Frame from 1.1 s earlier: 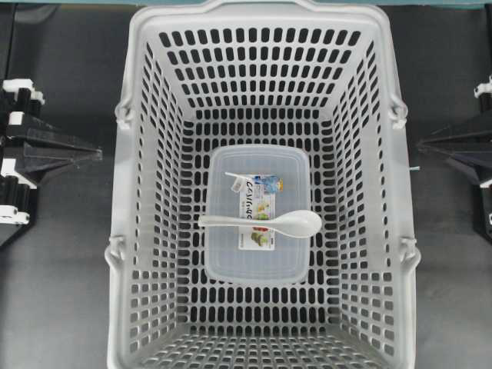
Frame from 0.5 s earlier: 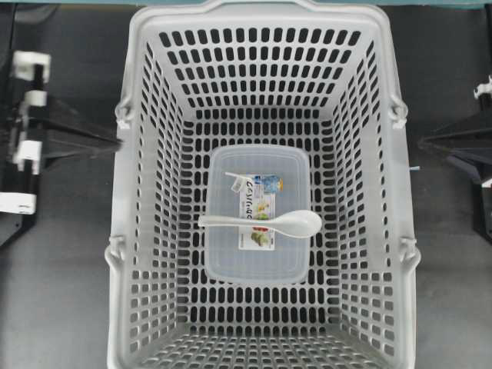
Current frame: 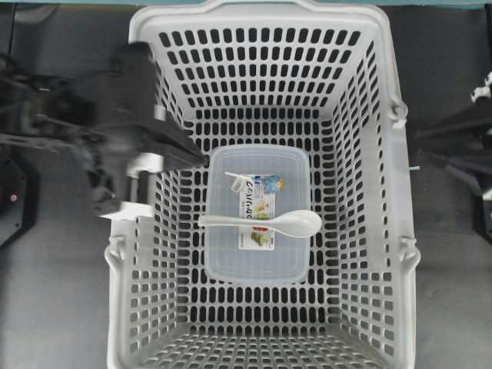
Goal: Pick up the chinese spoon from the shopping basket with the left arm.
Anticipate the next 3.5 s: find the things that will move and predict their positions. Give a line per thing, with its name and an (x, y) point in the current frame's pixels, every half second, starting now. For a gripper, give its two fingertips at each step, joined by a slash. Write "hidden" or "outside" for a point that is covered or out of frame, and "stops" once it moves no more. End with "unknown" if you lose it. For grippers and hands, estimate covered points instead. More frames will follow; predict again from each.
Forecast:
white chinese spoon: (261, 224) (261, 224) (261, 224) (260, 224) (265, 203) (271, 191) (274, 188) (274, 186)
left gripper: (206, 158)/(206, 163) (242, 184)/(239, 209) (248, 201)/(245, 227) (245, 216)/(243, 226) (246, 197)/(244, 205) (248, 184)/(247, 193) (251, 181)/(249, 190) (252, 180)/(250, 188)
right gripper: (415, 134)/(420, 155) (411, 119)/(418, 166) (410, 114)/(417, 161) stops

